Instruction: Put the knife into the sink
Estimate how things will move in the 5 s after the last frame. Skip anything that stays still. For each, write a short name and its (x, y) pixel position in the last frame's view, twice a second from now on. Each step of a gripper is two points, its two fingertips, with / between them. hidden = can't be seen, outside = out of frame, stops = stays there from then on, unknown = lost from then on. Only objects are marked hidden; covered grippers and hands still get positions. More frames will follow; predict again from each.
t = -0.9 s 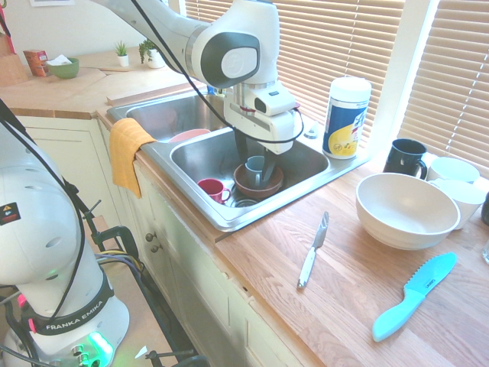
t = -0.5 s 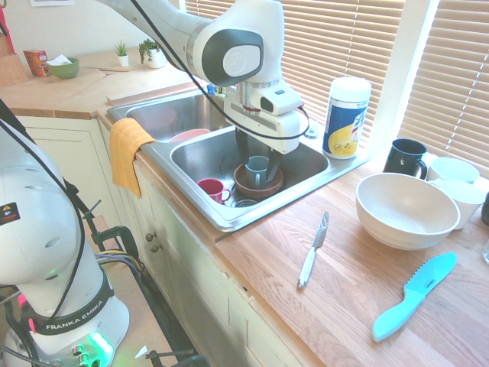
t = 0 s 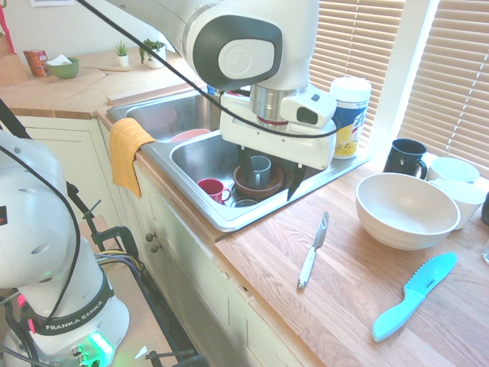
silver table knife: (314, 250) (314, 250) (314, 250) (314, 250) (314, 250) (313, 250) (304, 247) (311, 235) (309, 209) (293, 166) (279, 167)
gripper: (290, 198)/(255, 185) (298, 231)/(257, 216) (321, 266)/(280, 250) (321, 280)/(280, 263) (322, 280)/(281, 263) (315, 272)/(286, 260) (307, 268)/(290, 262) (302, 263)/(299, 262) (305, 224)/(302, 222) (274, 177)/(272, 175) (247, 168)/(245, 167)

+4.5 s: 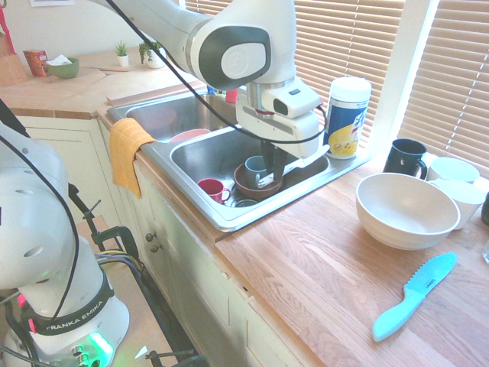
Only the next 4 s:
silver table knife: (293, 166) (280, 167) (266, 168) (256, 171) (263, 183) (267, 193) (267, 195) stops
gripper: (277, 179)/(275, 177) (248, 168)/(246, 167) (243, 174)/(242, 173) (243, 183)/(241, 182) (254, 195)/(253, 194) (258, 204)/(257, 203) (255, 208)/(254, 207) (258, 208)/(257, 207) (260, 212)/(257, 208)

